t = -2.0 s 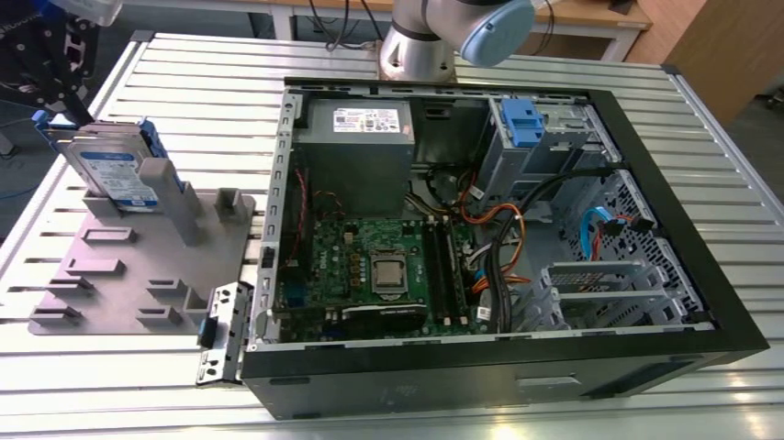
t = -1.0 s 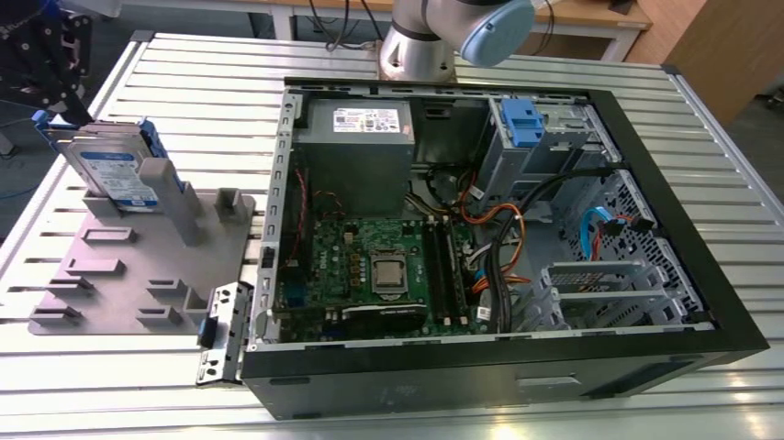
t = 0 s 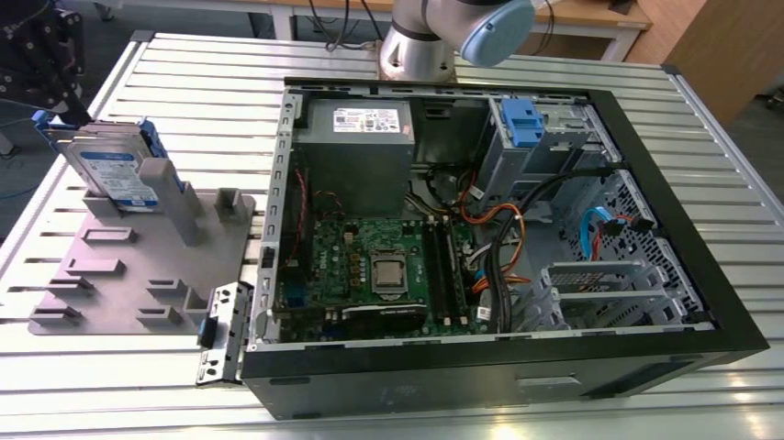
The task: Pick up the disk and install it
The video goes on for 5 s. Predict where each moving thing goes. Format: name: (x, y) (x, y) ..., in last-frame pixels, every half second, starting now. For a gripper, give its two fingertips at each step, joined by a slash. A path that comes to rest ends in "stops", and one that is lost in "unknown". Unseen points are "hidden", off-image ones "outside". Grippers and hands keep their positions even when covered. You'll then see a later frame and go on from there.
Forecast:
black robot gripper: (85, 125)/(88, 121) (85, 124)/(89, 120) (88, 124)/(91, 120) (91, 125)/(94, 121) (93, 126)/(96, 122) (95, 127)/(98, 123) (95, 130)/(101, 122) (89, 136)/(104, 115) (85, 140)/(107, 109) stops

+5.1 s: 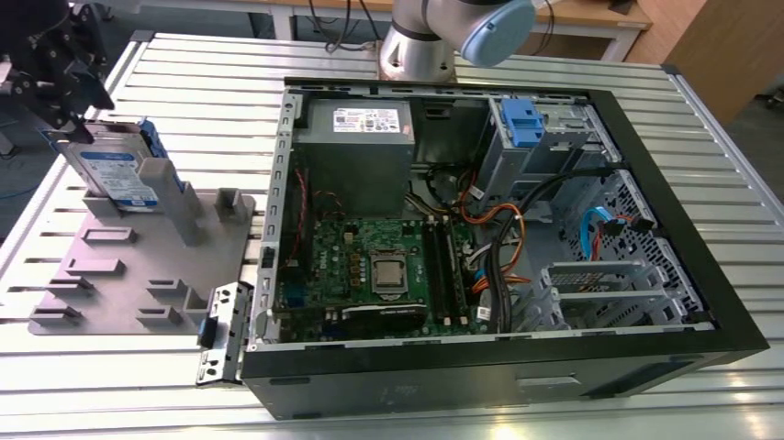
black robot gripper: (87, 143)/(110, 109) (90, 147)/(112, 113) (92, 152)/(114, 118) (96, 158)/(116, 122) (96, 158)/(117, 124) (97, 159)/(117, 126) (99, 158)/(115, 128) (103, 153)/(112, 135) stops

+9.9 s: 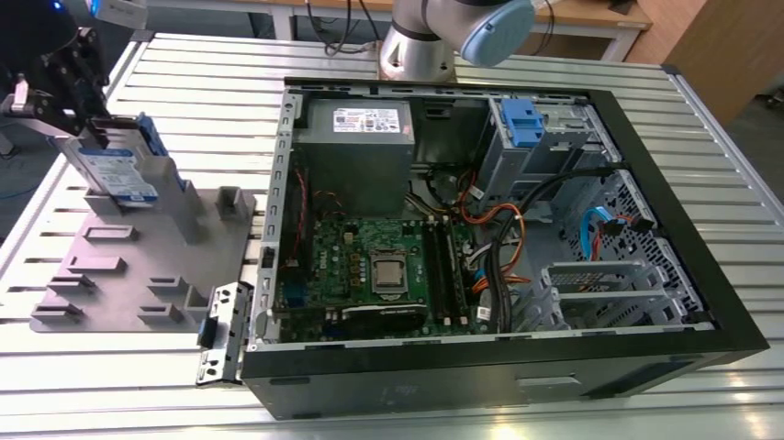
hard drive in blue caddy: (116, 161) (114, 158) (112, 154) (110, 150) (107, 145) (105, 141) (103, 136) (100, 131) (96, 124) (92, 114) (87, 104)
black robot gripper: (102, 147)/(109, 132) (99, 142)/(106, 127) (96, 138)/(103, 123) (92, 133)/(100, 118) (89, 127)/(96, 113) (85, 122)/(92, 107) (80, 116)/(89, 102) (76, 110)/(85, 96) (70, 100)/(78, 87) (61, 88)/(70, 75) (53, 76)/(62, 62)

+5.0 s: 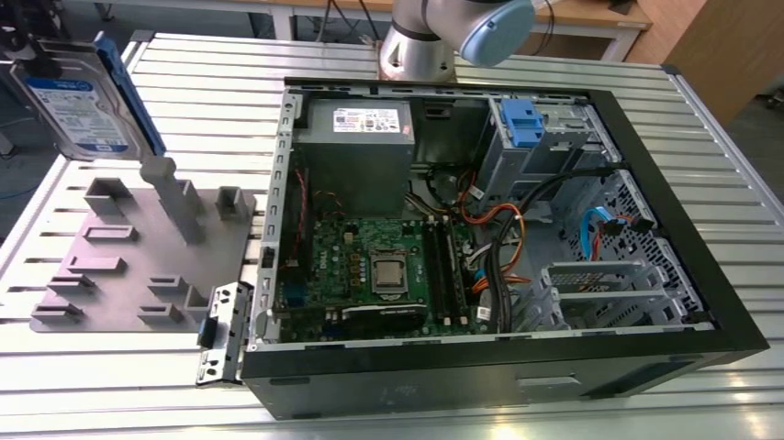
hard drive in blue caddy: (87, 104) (84, 98) (81, 93) (80, 89) (74, 78) (67, 66) (63, 56) (60, 50) (60, 50) (60, 49) (56, 42)
black robot gripper: (53, 76)/(62, 62) (48, 68)/(58, 55) (44, 62)/(54, 48) (42, 57)/(51, 44) (32, 44)/(42, 30) (23, 29)/(32, 16) (14, 16)/(24, 5) (10, 9)/(20, 0) (10, 9)/(20, 0) (10, 9)/(20, 0) outside

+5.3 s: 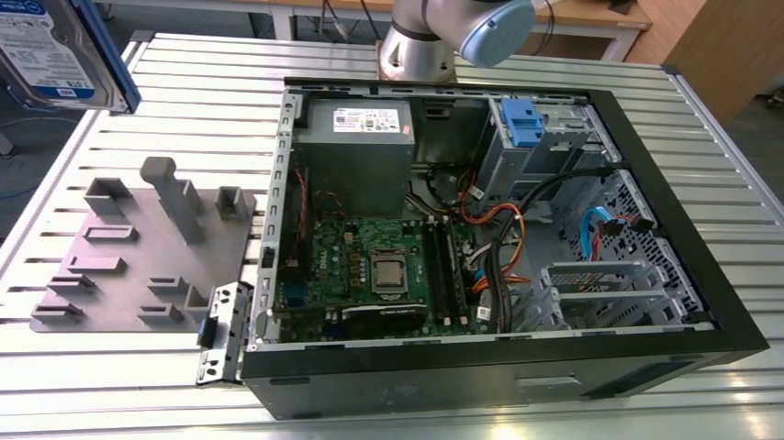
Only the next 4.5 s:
hard drive in blue caddy: (54, 38) (49, 27) (44, 18) (41, 12) (43, 11) (46, 11) (49, 11) (54, 11) (62, 11) (69, 11)

